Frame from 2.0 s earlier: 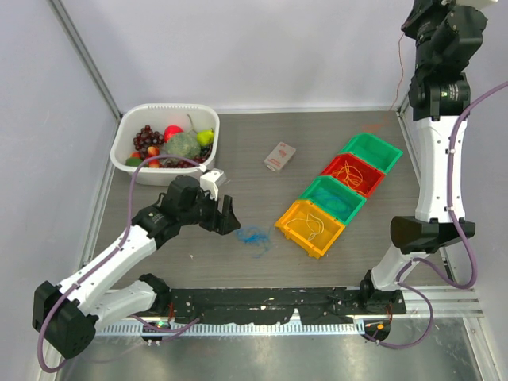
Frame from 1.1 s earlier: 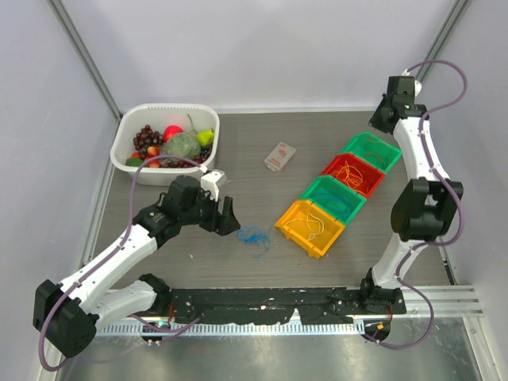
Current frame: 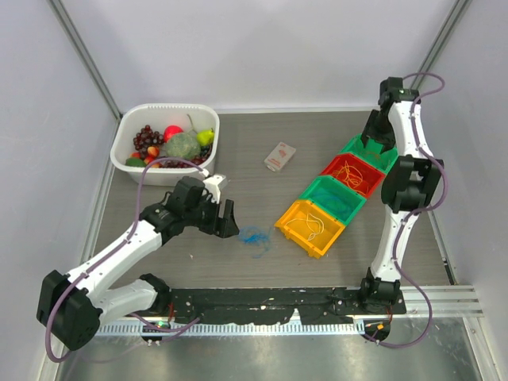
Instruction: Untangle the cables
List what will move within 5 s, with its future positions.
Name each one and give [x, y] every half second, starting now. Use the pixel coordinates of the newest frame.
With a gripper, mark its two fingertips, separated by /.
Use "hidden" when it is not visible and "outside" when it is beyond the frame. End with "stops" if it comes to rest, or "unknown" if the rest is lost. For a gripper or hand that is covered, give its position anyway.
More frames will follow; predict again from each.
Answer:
robot's left gripper: [221, 224]/[238, 230] [219, 225]/[236, 229] [214, 230]/[231, 234] [214, 231]/[232, 235] [215, 232]/[232, 236] [215, 232]/[233, 236] [216, 232]/[233, 237] [216, 232]/[233, 237] [217, 234]/[234, 238] [221, 235]/[236, 233] [225, 237]/[235, 231]
robot's right gripper: [366, 147]/[381, 152] [364, 120]/[376, 127] [348, 136]/[358, 140] [353, 142]/[359, 144] [356, 137]/[356, 137] [357, 130]/[357, 130] [357, 140]/[357, 140] [368, 141]/[368, 141] [359, 143]/[363, 145] [326, 151]/[342, 154] [269, 237]/[280, 235]

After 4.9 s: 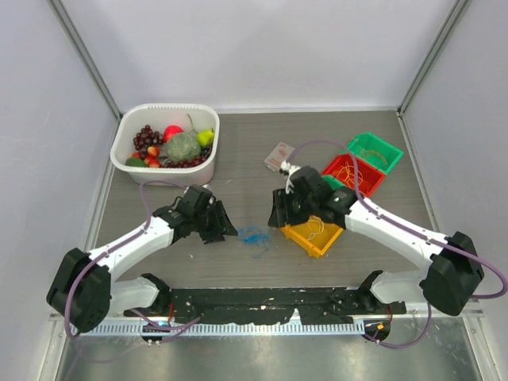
blue cable: [256, 240] [253, 239] [251, 239] [247, 231] [241, 211] [237, 205] [235, 210] stops
blue cable: [252, 237] [250, 237] [248, 237] [243, 229] [236, 210] [231, 204] [228, 208] [228, 210] [232, 210] [236, 210] [237, 209]
robot's left gripper: [224, 238]/[236, 232] [224, 229]/[234, 223] [218, 226]/[229, 219] [226, 209]/[235, 208] [231, 198]/[239, 201] [224, 206]/[232, 207] [212, 206]/[219, 207] [215, 207]/[228, 207] [235, 213]/[237, 213] stops
robot's right gripper: [271, 223]/[282, 220] [261, 233]/[273, 234] [266, 228]/[267, 228] [239, 208]/[239, 208] [230, 191]/[230, 191] [226, 185]/[226, 185] [224, 185]/[224, 185] [223, 186]/[223, 186] [222, 183]/[222, 183] [228, 181]/[229, 181] [251, 198]/[266, 194]

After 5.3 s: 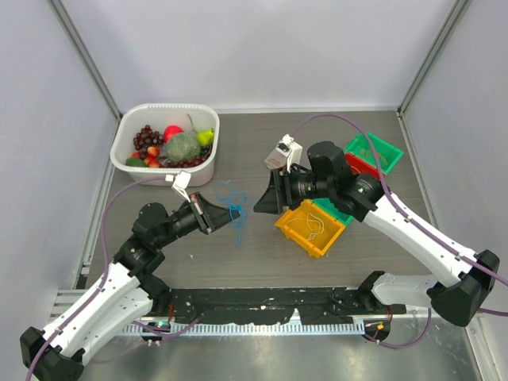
blue cable: [236, 210] [236, 211] [239, 215] [240, 204] [233, 193] [241, 215] [243, 217] [247, 225] [244, 201] [239, 156] [258, 143]
blue cable: [236, 209] [236, 209] [239, 215] [241, 212] [229, 198] [238, 217] [245, 226] [249, 237] [250, 230] [247, 219] [242, 219]
robot's left gripper: [238, 212]/[238, 212] [237, 210]/[237, 210] [223, 217]/[229, 214] [212, 222]/[221, 215] [192, 220]/[200, 214] [200, 227]/[214, 217] [224, 225]/[235, 218] [231, 224]/[242, 218] [236, 225]/[250, 217] [230, 230]/[243, 223] [214, 229]/[228, 223]
robot's right gripper: [255, 208]/[265, 203] [241, 216]/[246, 213] [243, 208]/[243, 208] [241, 192]/[241, 192] [241, 167]/[241, 167] [244, 198]/[244, 198] [244, 191]/[244, 191] [242, 191]/[242, 191] [236, 177]/[236, 177] [241, 118]/[241, 118] [263, 99]/[263, 99]

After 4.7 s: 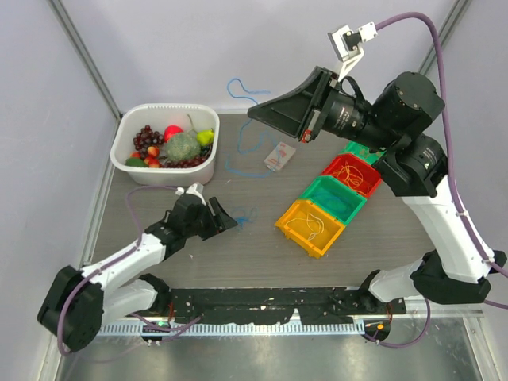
blue cable: [247, 130] [267, 154] [350, 152] [337, 147] [339, 156] [353, 163] [348, 175] [335, 195] [332, 200] stops
robot's left gripper: [222, 228]/[235, 222] [212, 223]/[228, 217] [219, 218]/[238, 214] [223, 216]/[242, 213] [222, 218]/[241, 217] [222, 218]/[241, 216] [221, 220]/[241, 218] [221, 222]/[240, 218] [222, 226]/[241, 219] [223, 223]/[240, 216] [213, 233]/[228, 225]
robot's right gripper: [250, 109]/[250, 109] [297, 96]/[297, 96] [349, 103]/[349, 103] [358, 97]/[358, 97] [353, 122]/[354, 122] [366, 113]/[366, 113] [362, 140]/[362, 140] [334, 193]/[335, 193] [334, 210]/[334, 210] [307, 183]/[326, 182] [260, 208]/[277, 205]

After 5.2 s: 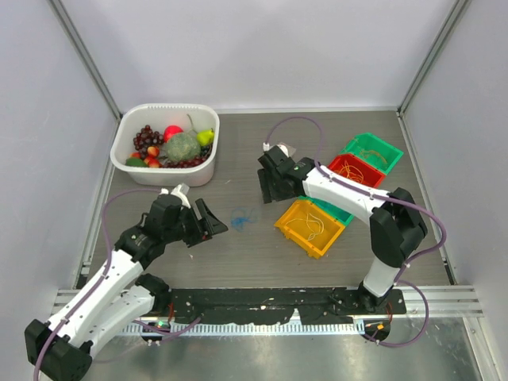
blue cable: [243, 220] [243, 220] [243, 220] [243, 220] [243, 220] [243, 220] [243, 220] [242, 218] [233, 204] [233, 200] [222, 187]
robot's left gripper: [211, 235]/[226, 227] [212, 239]/[227, 231] [212, 237]/[227, 229] [216, 237]/[231, 230] [217, 233]/[232, 227] [215, 235]/[230, 228] [210, 241]/[225, 232] [213, 240]/[226, 233] [215, 214]/[229, 209] [216, 208]/[233, 202] [211, 224]/[225, 217]
robot's right gripper: [270, 199]/[288, 195] [294, 193]/[306, 187] [305, 186]/[305, 186] [332, 190]/[332, 190] [323, 195]/[329, 193] [277, 194]/[288, 189] [249, 220]/[259, 216] [254, 208]/[254, 208] [244, 190]/[245, 190] [240, 189]/[240, 189] [226, 173]/[226, 173]

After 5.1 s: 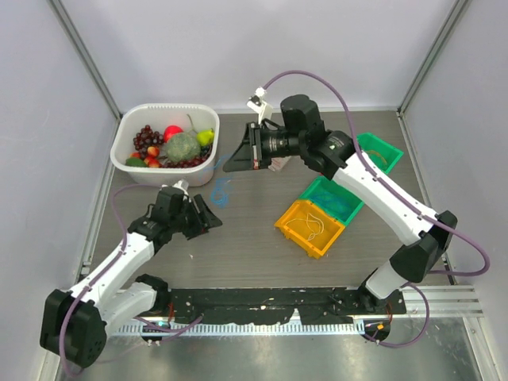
blue cable: [221, 186] [223, 176] [225, 175] [225, 175] [224, 175] [222, 171] [218, 173] [215, 176] [217, 174] [215, 169] [216, 168]
robot's left gripper: [209, 229]/[221, 222] [211, 207]/[221, 206] [211, 189]/[220, 188] [212, 182]/[222, 180] [209, 183]/[220, 183] [208, 187]/[220, 187] [206, 186]/[219, 183] [200, 186]/[212, 182] [207, 201]/[217, 197] [214, 194]/[217, 191] [218, 189]/[219, 186]
robot's right gripper: [225, 168]/[225, 168] [232, 157]/[232, 157] [234, 158]/[234, 158] [232, 159]/[232, 159] [231, 157]/[231, 157] [228, 155]/[228, 155] [223, 160]/[223, 160] [220, 164]/[220, 164] [227, 158]/[227, 158] [226, 153]/[226, 153] [225, 152]/[225, 152]

